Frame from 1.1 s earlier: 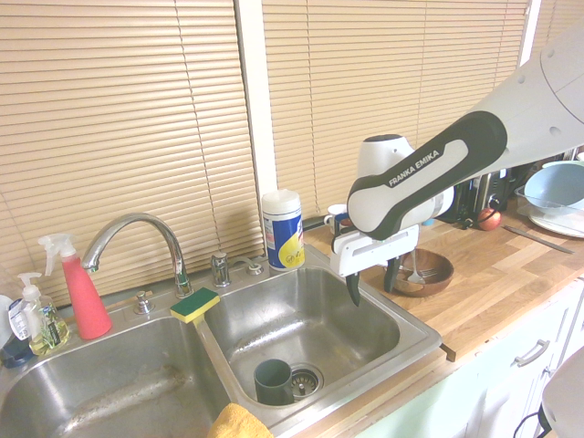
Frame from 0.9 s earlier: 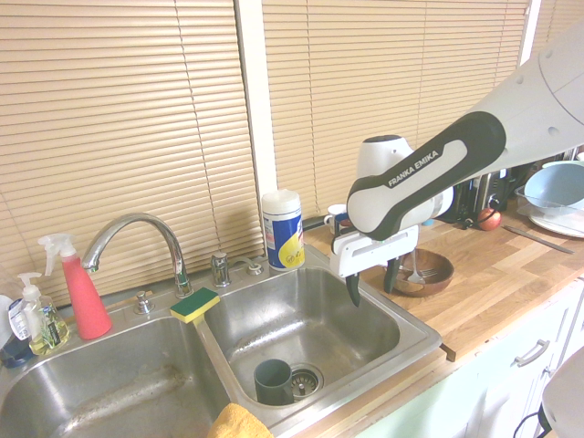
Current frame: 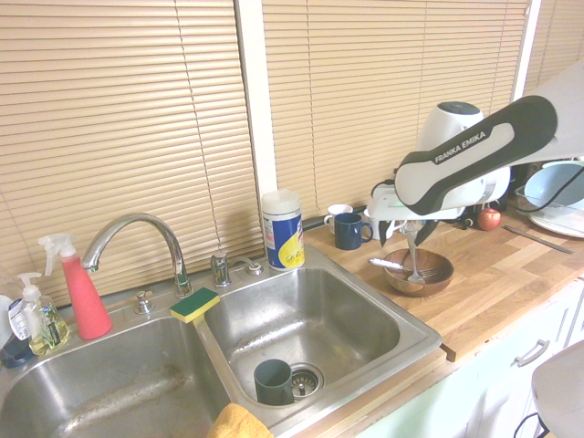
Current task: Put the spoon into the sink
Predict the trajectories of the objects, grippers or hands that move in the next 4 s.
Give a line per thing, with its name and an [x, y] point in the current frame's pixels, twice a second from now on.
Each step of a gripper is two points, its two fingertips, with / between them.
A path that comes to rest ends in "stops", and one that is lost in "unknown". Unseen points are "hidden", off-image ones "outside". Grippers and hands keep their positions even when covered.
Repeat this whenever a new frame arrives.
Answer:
metal spoon: [413, 255] [413, 255] [413, 255] [408, 256] [405, 255] [407, 253] [408, 243] [385, 247] [352, 256]
robot gripper: [382, 246]/[416, 245] [391, 250]/[422, 251] [401, 255]/[418, 255] [402, 260]/[409, 260] [401, 259]/[405, 259] [403, 253]/[407, 252] [406, 238]/[410, 238] [382, 240]/[386, 239] [348, 248]/[352, 247]

